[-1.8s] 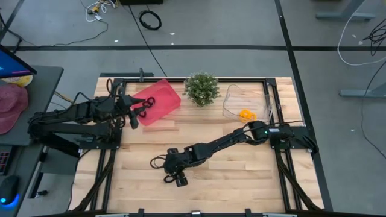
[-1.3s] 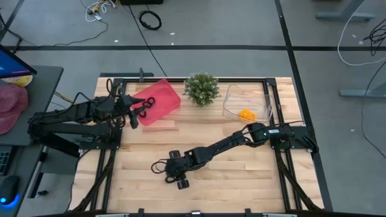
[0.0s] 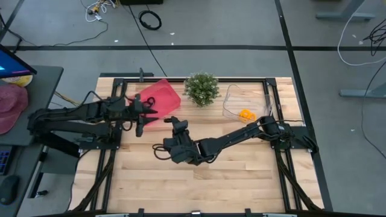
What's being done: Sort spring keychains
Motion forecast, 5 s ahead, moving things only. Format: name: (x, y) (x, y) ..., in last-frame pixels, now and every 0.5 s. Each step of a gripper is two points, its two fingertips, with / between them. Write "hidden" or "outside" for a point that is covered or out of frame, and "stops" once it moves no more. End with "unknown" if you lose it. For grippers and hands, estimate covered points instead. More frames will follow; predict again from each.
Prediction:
black spring keychain: (169, 121) (168, 121) (168, 122) (167, 118) (165, 112) (155, 102) (151, 105) (150, 110) stops
robot's left gripper: (157, 112)/(158, 118) (161, 117)/(162, 123) (164, 119)/(164, 125) (169, 120)/(169, 121) (166, 114)/(166, 115) (154, 100)/(154, 100) (146, 94)/(149, 98) (147, 93)/(150, 98) (148, 91)/(152, 96) stops
robot's right gripper: (173, 117)/(173, 117) (174, 117)/(174, 117) (172, 118)/(172, 118) (171, 119)/(171, 119) (171, 120)/(171, 118) (172, 120)/(172, 116) (172, 120)/(172, 116) (170, 122)/(170, 118) (180, 118)/(180, 113) (187, 120)/(188, 112) (220, 122)/(222, 114)

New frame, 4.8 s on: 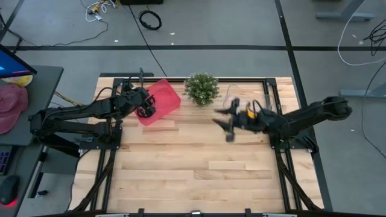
robot's left gripper: (149, 91)/(153, 95) (150, 92)/(154, 97) (152, 93)/(156, 97) (157, 97)/(160, 102) (162, 101)/(164, 106) (168, 110)/(168, 116) (164, 119)/(163, 126) (142, 121)/(141, 128) (144, 127)/(143, 134) (149, 128)/(149, 134) (151, 125)/(150, 131)
robot's right gripper: (210, 118)/(212, 110) (234, 118)/(235, 110) (251, 114)/(252, 106) (245, 117)/(246, 109) (241, 128)/(242, 120) stops

